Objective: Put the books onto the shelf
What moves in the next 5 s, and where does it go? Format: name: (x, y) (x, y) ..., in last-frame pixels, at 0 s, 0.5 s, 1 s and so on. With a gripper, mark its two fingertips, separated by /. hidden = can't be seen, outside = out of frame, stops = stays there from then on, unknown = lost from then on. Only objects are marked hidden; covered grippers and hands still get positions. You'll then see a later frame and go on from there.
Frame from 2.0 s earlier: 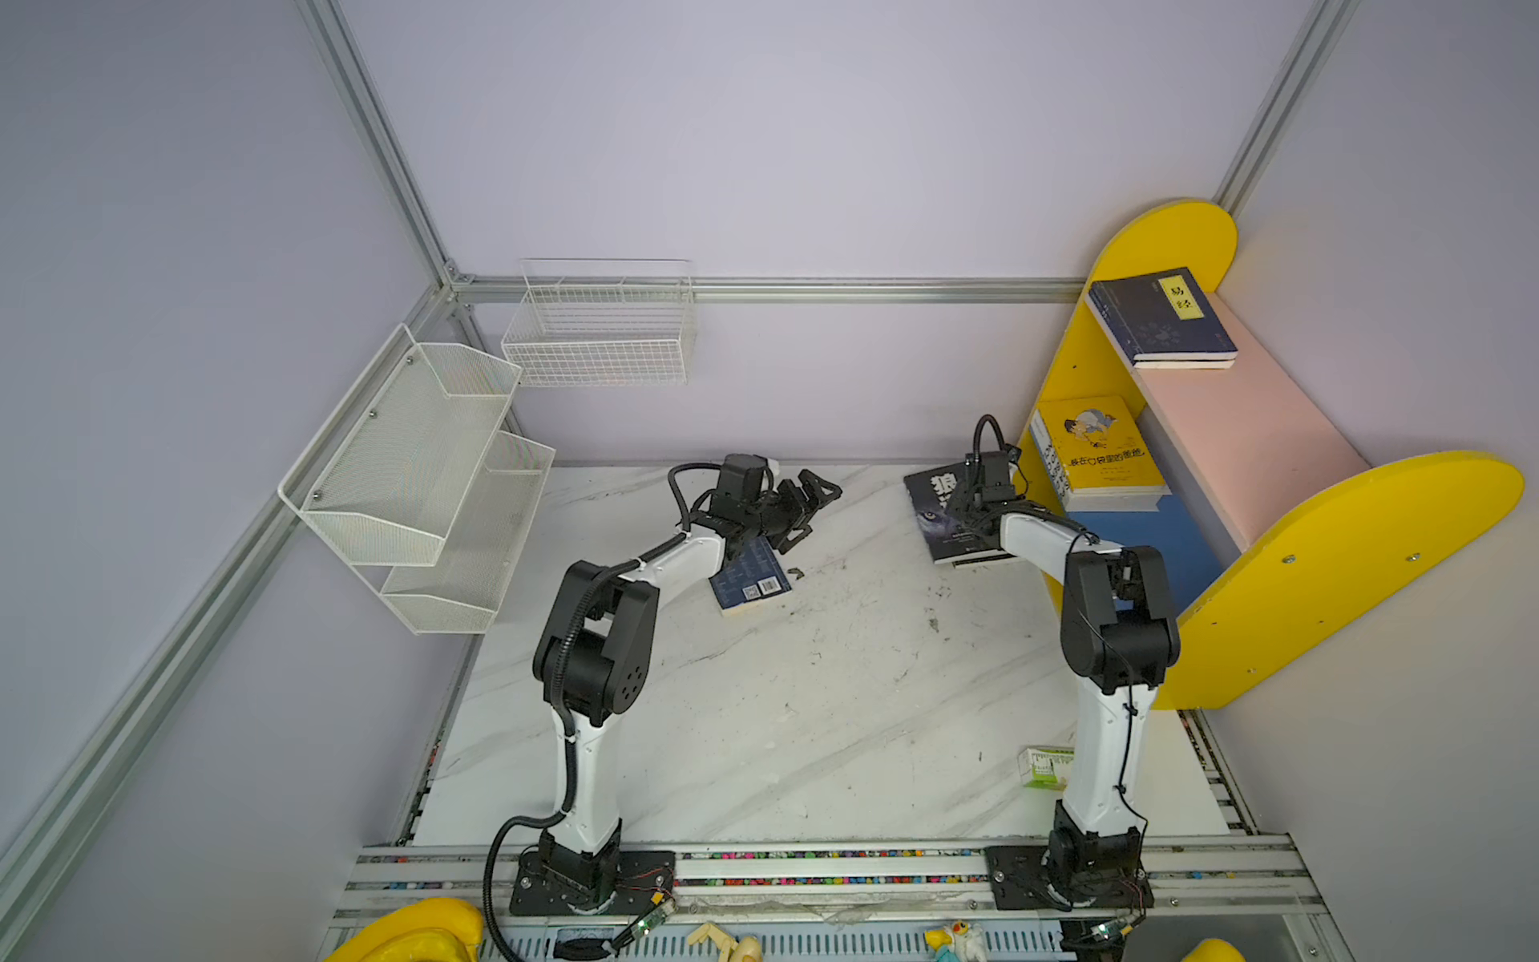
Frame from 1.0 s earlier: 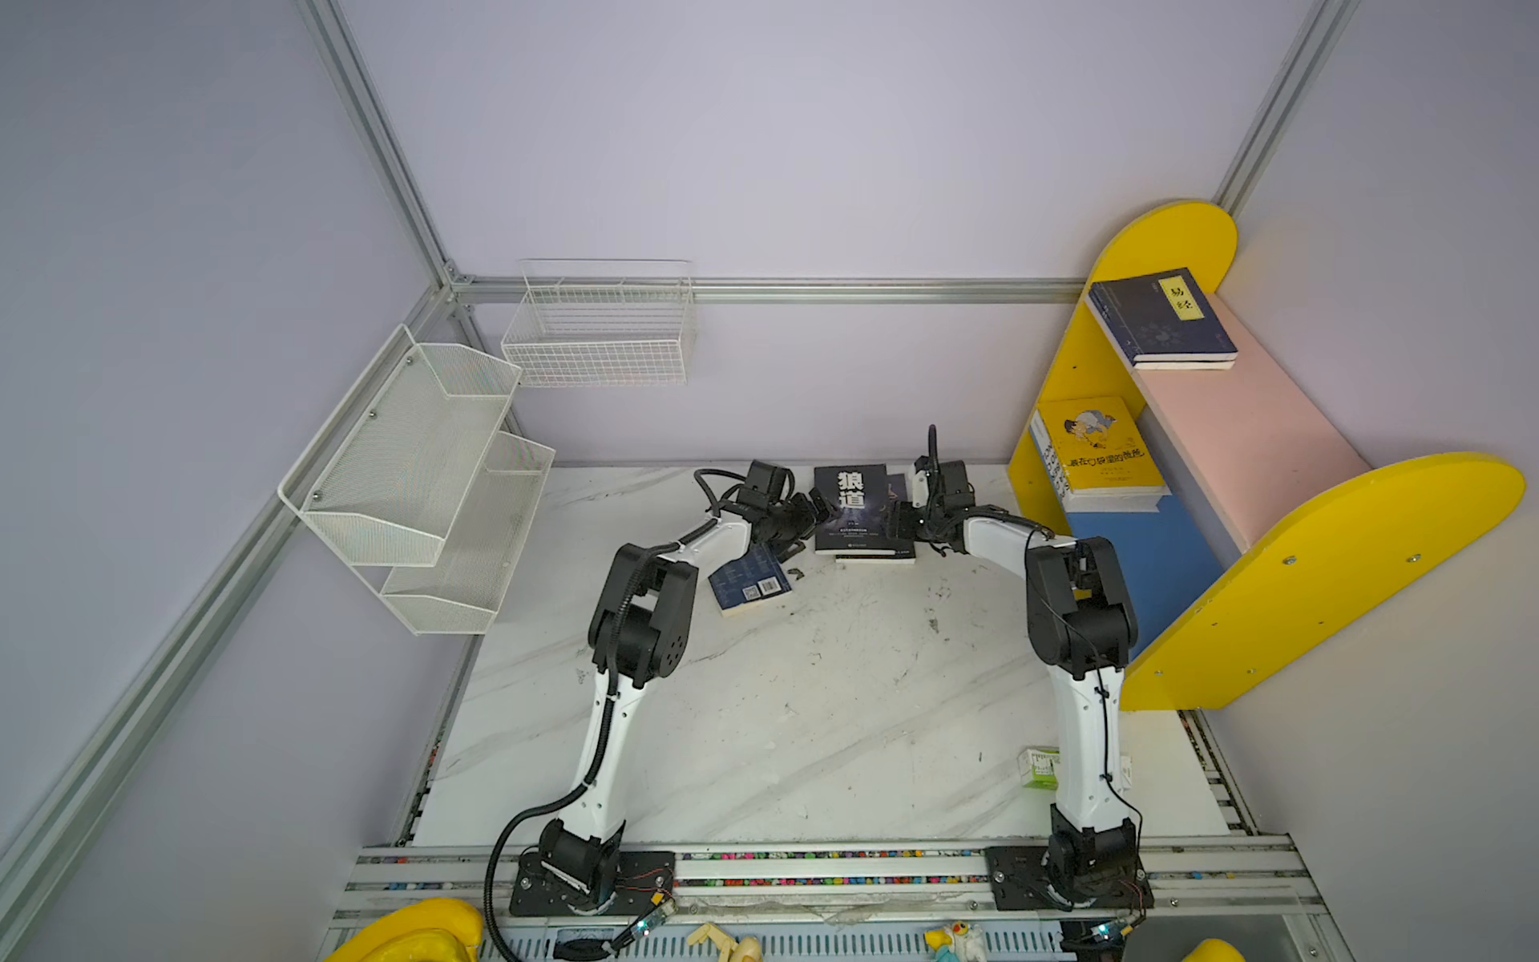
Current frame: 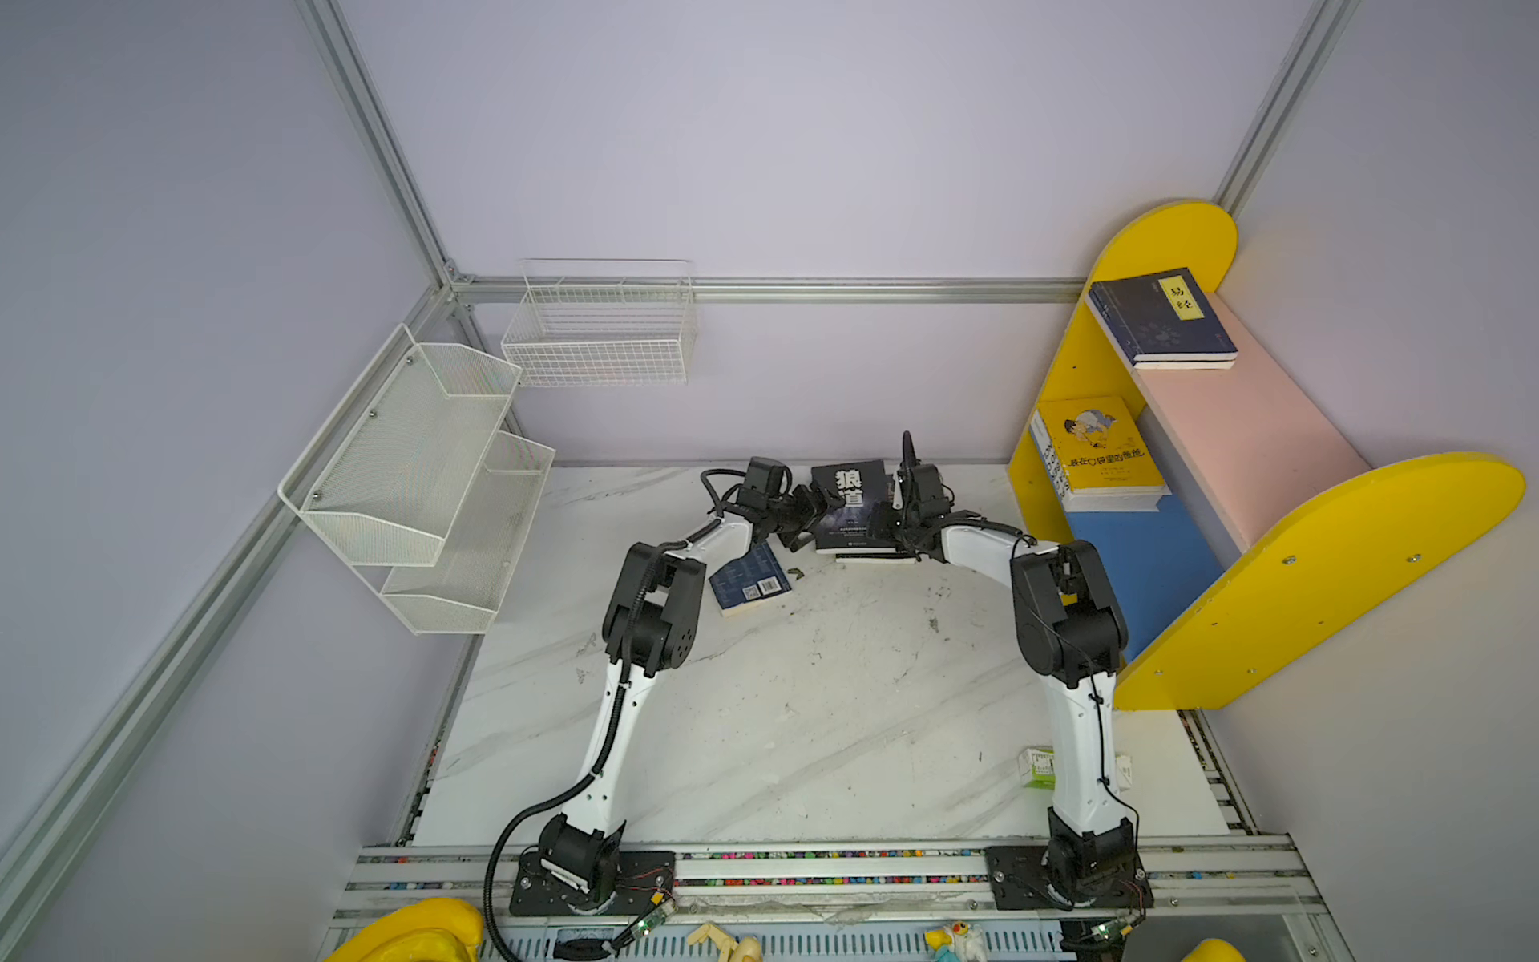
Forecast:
black book with white title: (851, 505) (833, 495) (817, 444) (806, 415) (817, 419) (822, 422) (820, 428) (813, 419) (806, 408) (807, 412) (852, 418)
robot's left gripper: (822, 531)/(847, 501) (835, 536)/(843, 524) (828, 493)/(831, 488) (813, 441)/(816, 436) (822, 449)/(824, 444) (810, 452)/(824, 426) (804, 429)/(806, 424) (797, 419)/(799, 414) (793, 413)/(795, 409) (792, 414)/(794, 409) (788, 431)/(800, 395)
robot's right gripper: (863, 519)/(887, 524) (856, 524)/(878, 529) (864, 501)/(888, 520) (850, 451)/(845, 482) (828, 450)/(827, 460) (836, 457)/(835, 462) (844, 453)/(842, 466) (829, 452)/(827, 471) (818, 463)/(817, 469) (822, 458)/(821, 464) (853, 461)/(853, 467)

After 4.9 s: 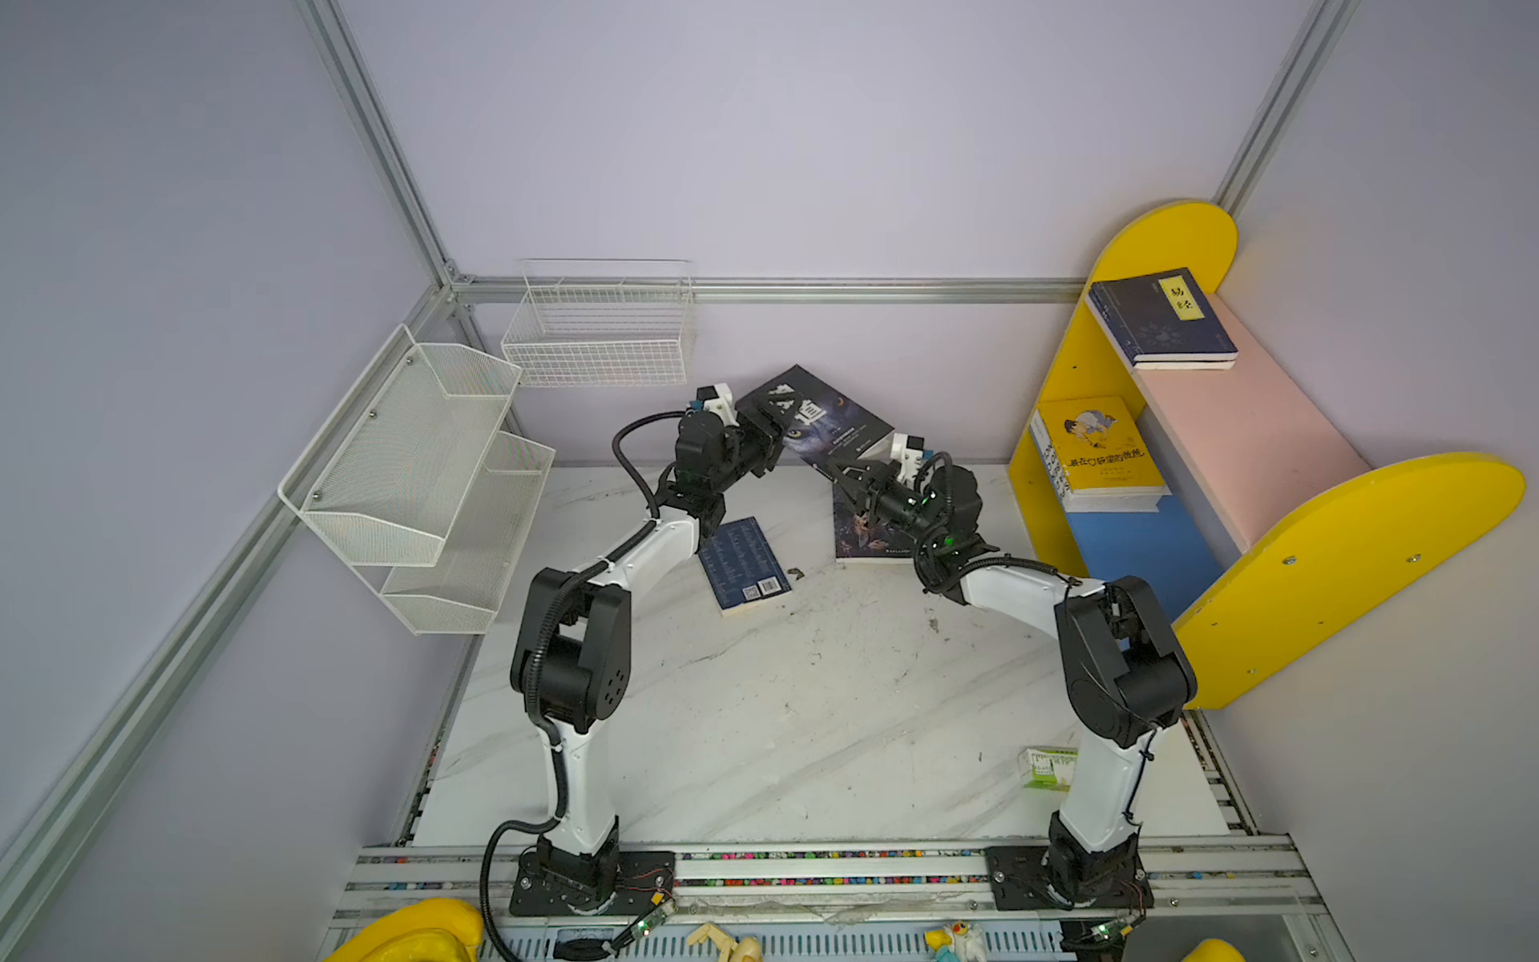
black book with white title: (813, 423) (1008, 394) (1075, 421) (1094, 426) (1111, 430) stops
robot's left gripper: (789, 426)/(799, 395) (772, 451)/(784, 412) (773, 455)/(784, 415) (774, 455)/(783, 413) (774, 457)/(783, 416) (774, 457)/(783, 416) (775, 461)/(783, 418) (776, 463)/(783, 421) (776, 473)/(783, 430) (780, 483)/(791, 441) (799, 538)/(829, 505)
robot's right gripper: (831, 460)/(831, 466) (993, 432)/(993, 438) (1064, 453)/(1065, 460) (1088, 464)/(1089, 471) (1092, 461)/(1093, 467) (1091, 461)/(1091, 468) (1087, 461)/(1087, 467) (1085, 455)/(1088, 477) (1085, 461)/(1092, 490) (1063, 471)/(1076, 501) (938, 504)/(965, 524)

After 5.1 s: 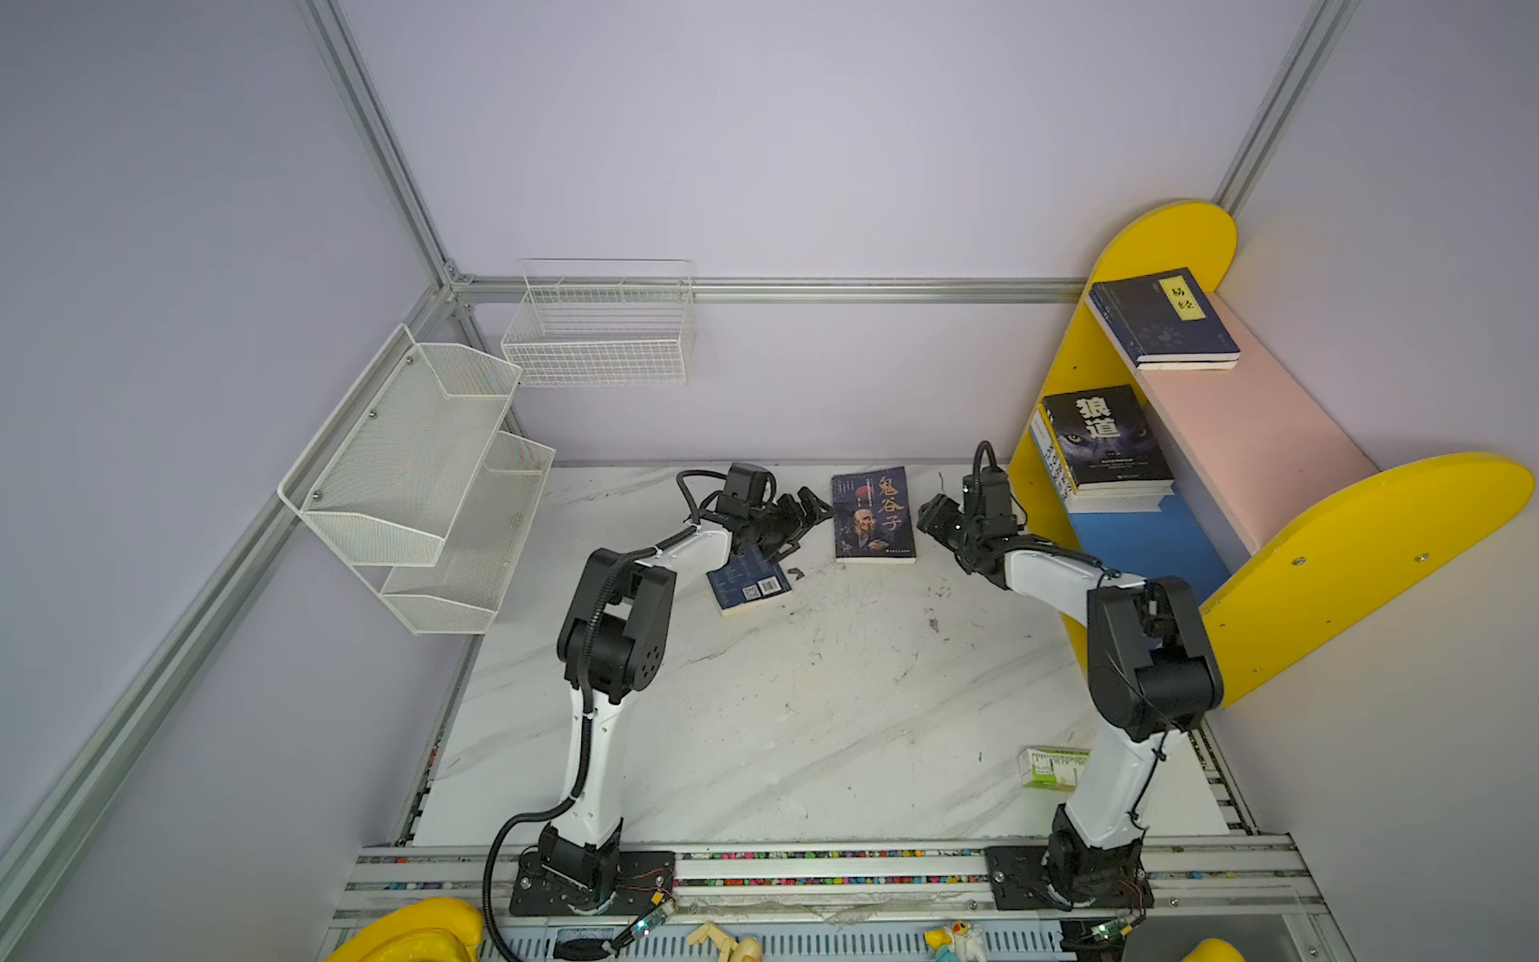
dark book with portrait cover: (873, 515) (873, 515) (842, 503) (840, 503) (838, 471) (835, 419) (826, 419) (822, 411) (824, 413) (830, 423) (844, 430)
robot's left gripper: (800, 543)/(833, 511) (807, 555)/(844, 527) (837, 533)/(863, 502) (841, 538)/(848, 528) (846, 508)/(849, 503) (843, 443)/(844, 439) (837, 454)/(839, 449) (835, 448)/(836, 443) (837, 446)/(838, 441) (836, 459)/(842, 430) (813, 447)/(817, 428)
robot's right gripper: (924, 508)/(949, 525) (905, 526)/(915, 531) (868, 517)/(873, 519) (867, 518)/(871, 520) (880, 513)/(894, 526) (880, 499)/(887, 524) (853, 434)/(850, 460) (849, 463)/(849, 491) (842, 444)/(842, 465) (853, 455)/(853, 461) (875, 464)/(874, 470)

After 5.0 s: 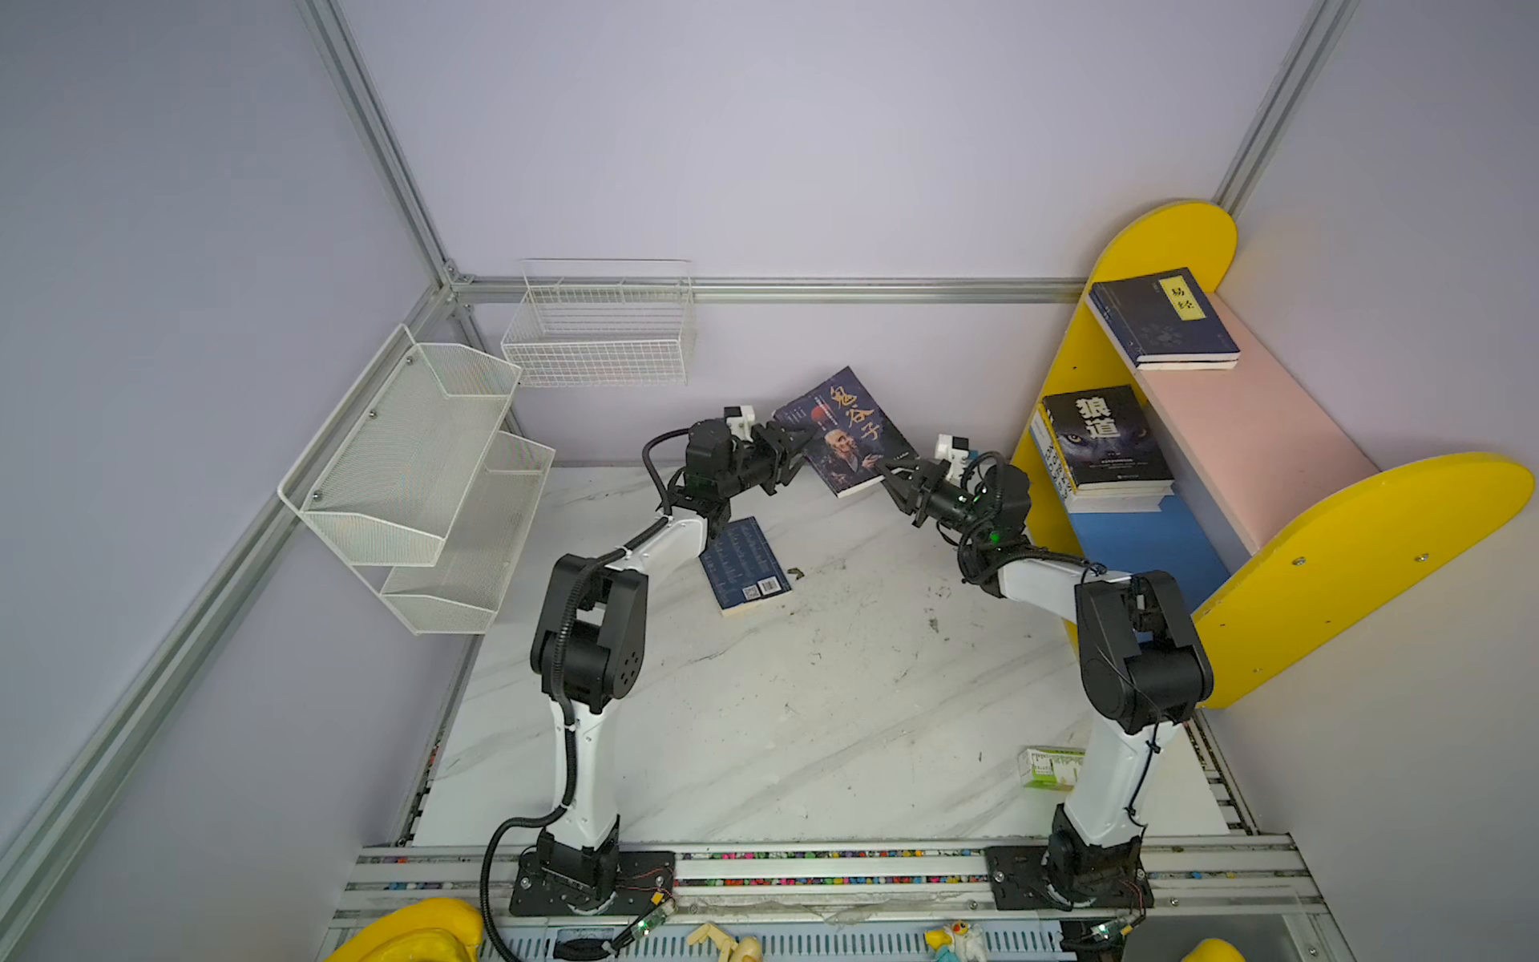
dark book with portrait cover: (844, 430) (839, 428) (825, 414) (822, 411) (898, 407) (954, 428) (982, 487) (1061, 459) (1104, 437) (1121, 433) (1118, 429)
robot's left gripper: (813, 447)/(817, 428) (812, 436)/(813, 432) (802, 427)/(803, 422) (799, 423)/(800, 418) (797, 445)/(804, 414) (783, 454)/(792, 422) (786, 466)/(794, 434) (789, 459)/(795, 426) (793, 462)/(798, 429) (792, 463)/(796, 431) (783, 468)/(787, 435)
robot's right gripper: (875, 464)/(874, 470) (869, 452)/(865, 473) (830, 465)/(828, 482) (836, 462)/(835, 468) (870, 454)/(873, 459) (945, 483)/(953, 484) (995, 515)/(1004, 515) (1070, 490)/(1075, 496) (1089, 476)/(1091, 483) (1117, 466)/(1117, 472) (1106, 454)/(1107, 461)

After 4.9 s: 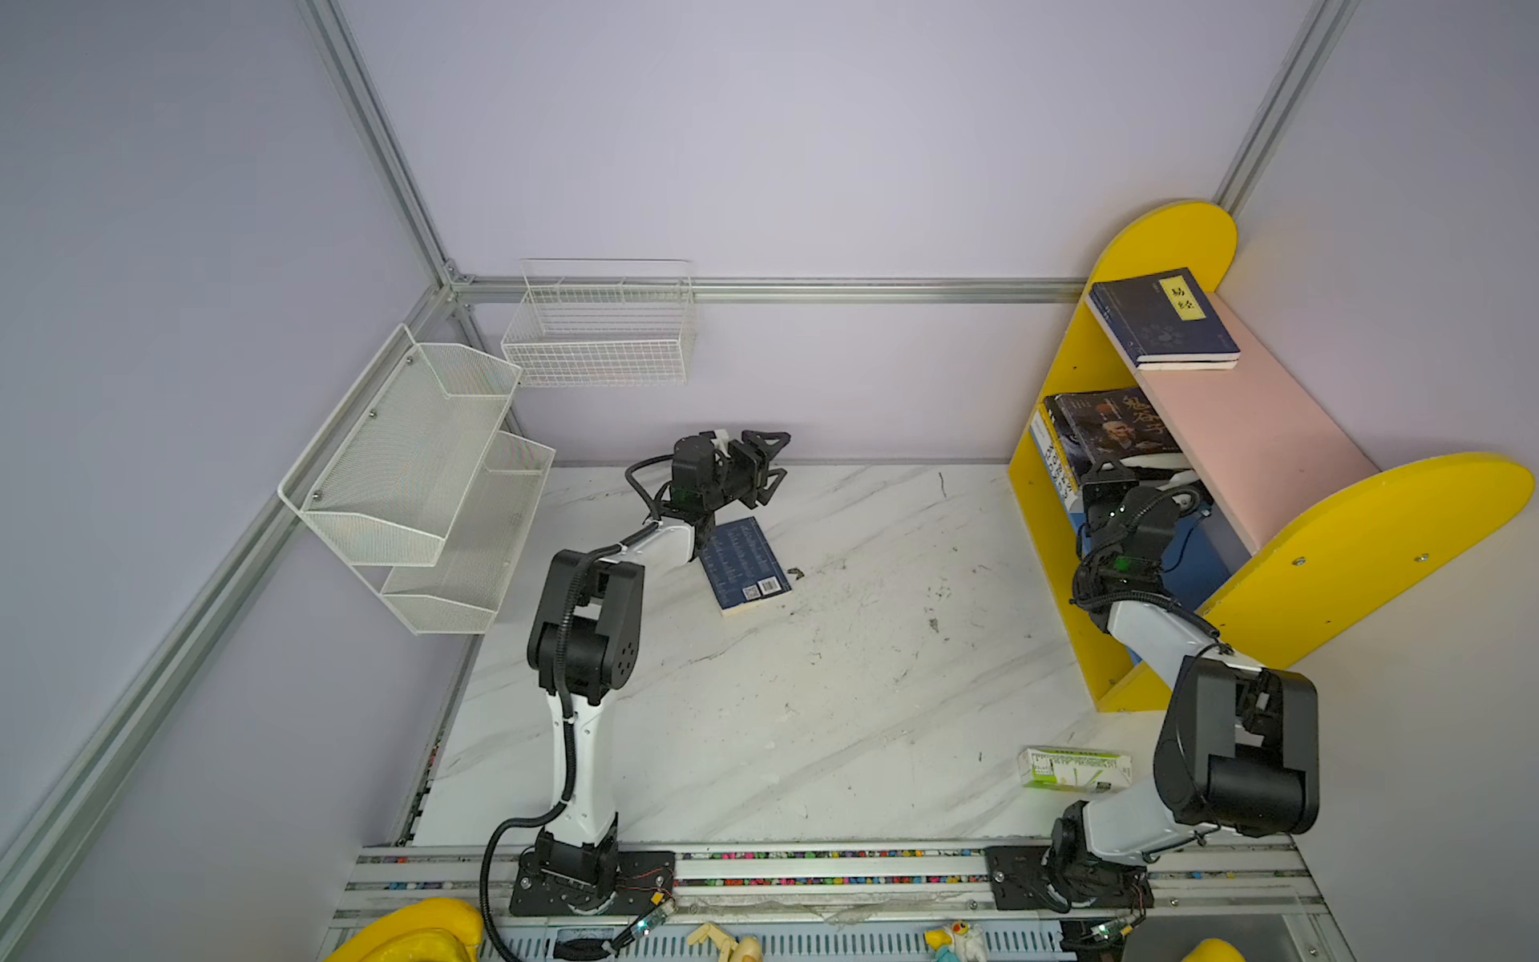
blue book with yellow label: (743, 563) (743, 563) (743, 563) (743, 563) (743, 563) (743, 563) (743, 563) (745, 559) (749, 552) (753, 546) (771, 532)
robot's left gripper: (784, 469)/(788, 436) (781, 468)/(784, 435) (779, 480)/(782, 446) (779, 480)/(782, 445) (780, 480)/(782, 445) (780, 488)/(783, 451) (749, 512)/(769, 472) (693, 587)/(724, 546) (701, 594)/(732, 554) (732, 580)/(751, 537) (734, 582)/(753, 538)
robot's right gripper: (1108, 455)/(1108, 461) (1102, 451)/(1103, 458) (1092, 453)/(1093, 459) (1091, 443)/(1094, 469) (1093, 445)/(1098, 480) (1095, 444)/(1103, 482) (977, 453)/(995, 483) (786, 513)/(813, 522) (749, 562)/(775, 567) (745, 565)/(756, 579) (781, 537)/(783, 540)

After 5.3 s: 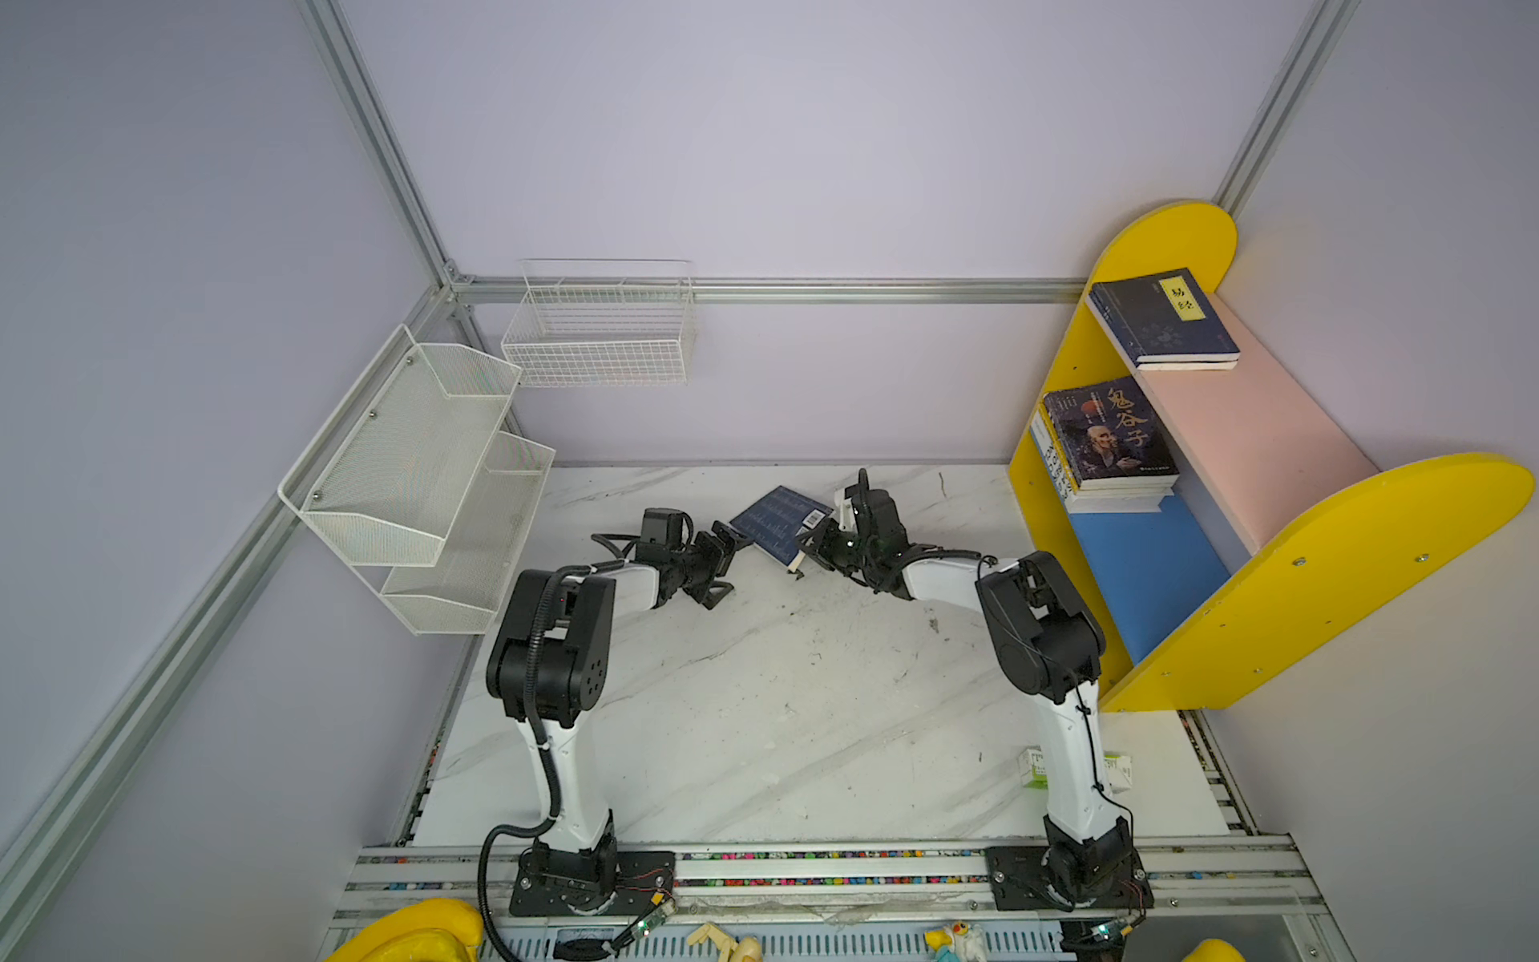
blue book with yellow label: (782, 524) (786, 529) (790, 533) (794, 537) (798, 543) (792, 509) (784, 466) (777, 433) (774, 421) (773, 411) (772, 399)
robot's left gripper: (733, 584)/(753, 540) (752, 510)/(768, 466) (768, 517)/(788, 474) (785, 564)/(804, 532) (796, 544)/(800, 538) (792, 525)/(794, 521) (775, 478)/(776, 474) (776, 424)/(778, 421) (773, 418)/(775, 414) (767, 411)/(768, 407) (773, 395)/(775, 392)
robot's right gripper: (796, 538)/(799, 541) (853, 474)/(860, 471) (830, 553)/(833, 547) (818, 569)/(821, 563) (816, 568)/(819, 562) (813, 564)/(850, 538) (881, 471)/(920, 486) (870, 494)/(883, 526) (876, 481)/(883, 516) (869, 482)/(870, 517) (846, 448)/(838, 480)

